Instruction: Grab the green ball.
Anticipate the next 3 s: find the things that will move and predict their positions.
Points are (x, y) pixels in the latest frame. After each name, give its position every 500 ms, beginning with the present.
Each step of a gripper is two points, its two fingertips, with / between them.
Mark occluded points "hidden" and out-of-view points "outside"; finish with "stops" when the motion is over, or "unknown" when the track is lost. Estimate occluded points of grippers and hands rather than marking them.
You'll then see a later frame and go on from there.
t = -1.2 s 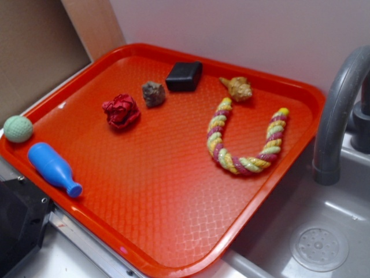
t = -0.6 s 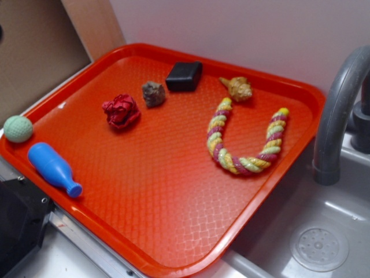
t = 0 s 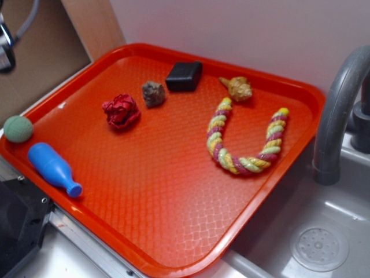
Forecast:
green dimpled ball: (18, 129) (17, 130) (16, 131) (14, 133) (12, 124) (11, 102) (11, 80)
robot's right gripper: (6, 45)/(11, 62) (27, 98)/(34, 118) (17, 113)/(21, 139) (9, 115)/(13, 142) (7, 121)/(9, 139) (6, 122)/(8, 139) (9, 91)/(15, 104)

